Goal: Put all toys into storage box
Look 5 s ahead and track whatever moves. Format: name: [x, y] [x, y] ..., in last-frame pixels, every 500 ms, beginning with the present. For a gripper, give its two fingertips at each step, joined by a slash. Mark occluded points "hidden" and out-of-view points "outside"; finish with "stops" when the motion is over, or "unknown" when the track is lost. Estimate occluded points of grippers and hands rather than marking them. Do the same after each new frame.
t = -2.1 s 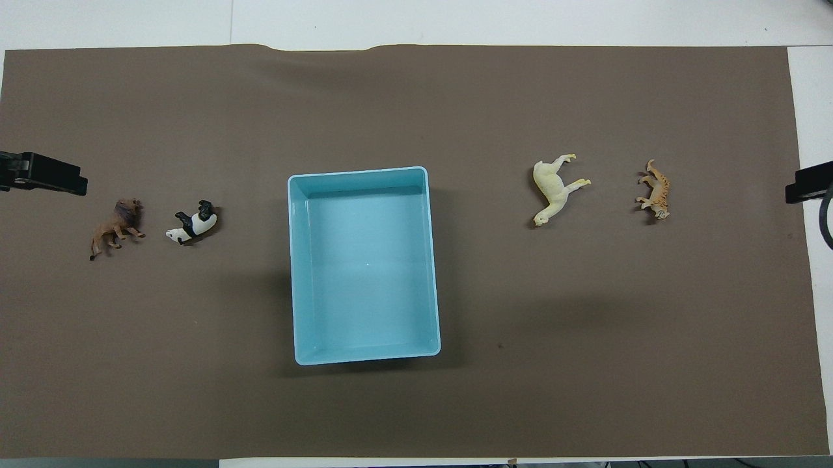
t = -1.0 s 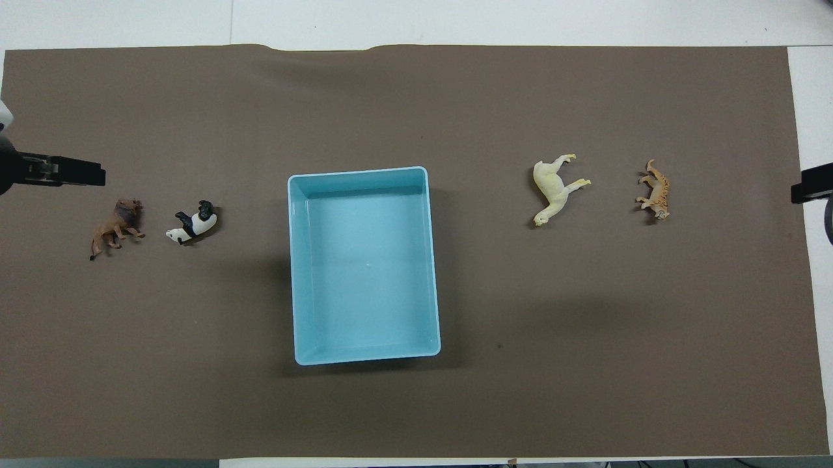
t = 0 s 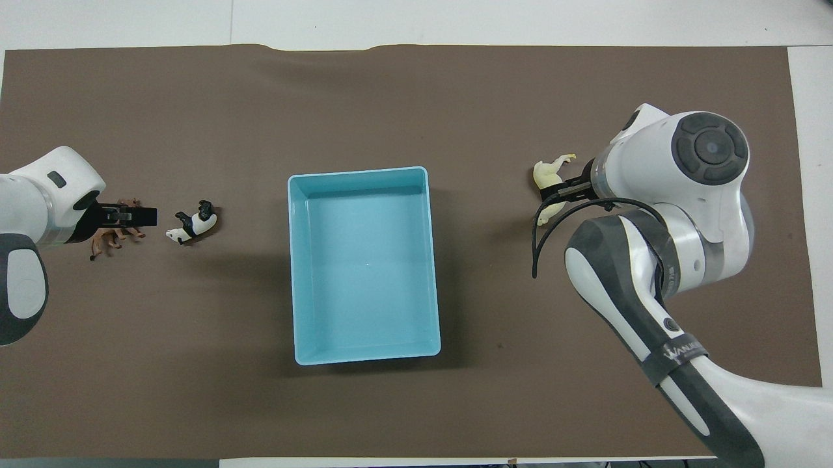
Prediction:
toy panda: [194, 224] [194, 224] [194, 224] [194, 224] [194, 224] [194, 223] [210, 216] [265, 204] hidden [353, 278] [353, 278]
cream toy llama: [556, 189] [556, 189] [556, 189] [556, 189] [556, 189] [558, 189] [586, 184] [648, 170] [642, 170] [562, 181] [394, 216]
robot's left gripper: [149, 212]/[96, 211] [148, 212]/[92, 205] [174, 223]/[130, 199] [191, 230]/[151, 202] [204, 236]/[167, 210] [198, 232]/[175, 216] [194, 207]/[167, 193] [318, 232]/[284, 223] [355, 263]/[308, 255] [196, 200]/[144, 184] [153, 190]/[106, 170]
robot's right gripper: [599, 182]/[552, 197] [587, 176]/[543, 193] [579, 177]/[538, 194] [569, 178]/[534, 194] [561, 180]/[537, 192] [564, 186]/[545, 194] [619, 173]/[597, 181] [655, 164]/[631, 173] [649, 165]/[625, 173] [554, 179]/[528, 185] [404, 219]/[382, 221]

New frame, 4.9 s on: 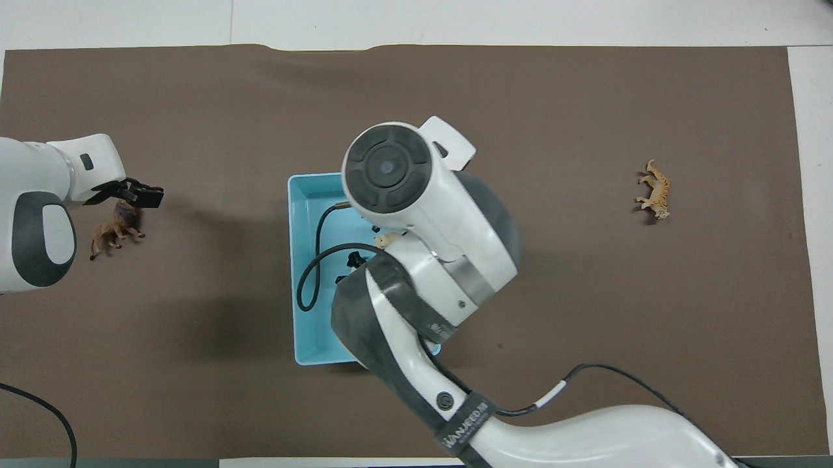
brown toy lion: [117, 226] [117, 226] [117, 226] [116, 225] [126, 214] [186, 208] [268, 260] [313, 295] [331, 282] stops
cream toy llama: [401, 214] [372, 220] hidden [372, 220] [372, 220] [372, 220] [372, 220] [372, 220] [372, 220] [372, 220] hidden
orange toy tiger: [655, 191] [655, 191] [655, 191] hidden [655, 191] [655, 191] [655, 191] [655, 190] [654, 183] [640, 161] hidden
robot's left gripper: [155, 190]/[108, 169] [137, 200]/[91, 184] [139, 208]/[95, 194] [143, 213]/[110, 202] [135, 195]/[115, 189] [233, 178]/[208, 177] [310, 232]/[286, 236] [322, 264]/[299, 271] [329, 248]/[280, 265] [199, 234]/[132, 246] [94, 239]/[17, 237]
robot's right gripper: [432, 207]/[407, 209] [387, 222]/[355, 224] [473, 175]/[417, 173] [667, 145]/[605, 141] [708, 188]/[658, 176] [689, 192]/[644, 181] [674, 193]/[631, 184] [664, 190]/[638, 185] [666, 185]/[639, 179] [571, 161]/[537, 156] [391, 229]/[361, 225]

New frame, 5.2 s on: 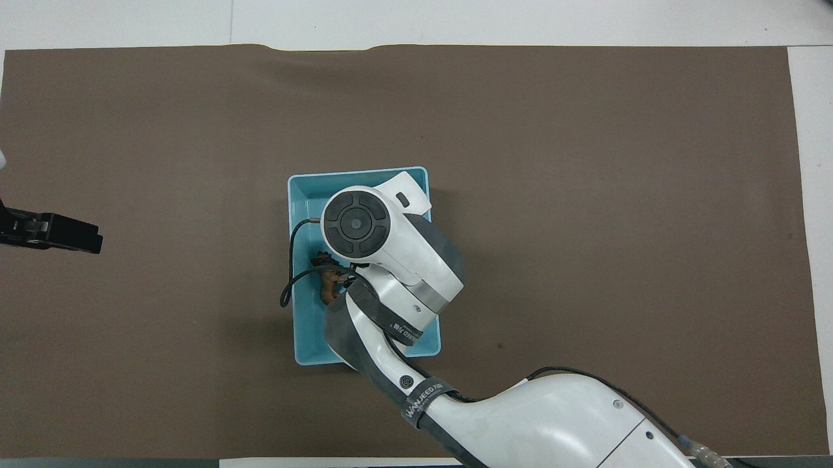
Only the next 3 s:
robot's left gripper: [92, 242]/[16, 238] [107, 234]/[35, 225] [98, 232]/[26, 224] [103, 227]/[31, 218] [105, 220]/[32, 210] stops
robot's right gripper: [392, 230]/[361, 225] [444, 192]/[393, 177] [617, 142]/[554, 132] [781, 158]/[710, 151] outside/[807, 187] outside/[832, 193] outside/[819, 199]

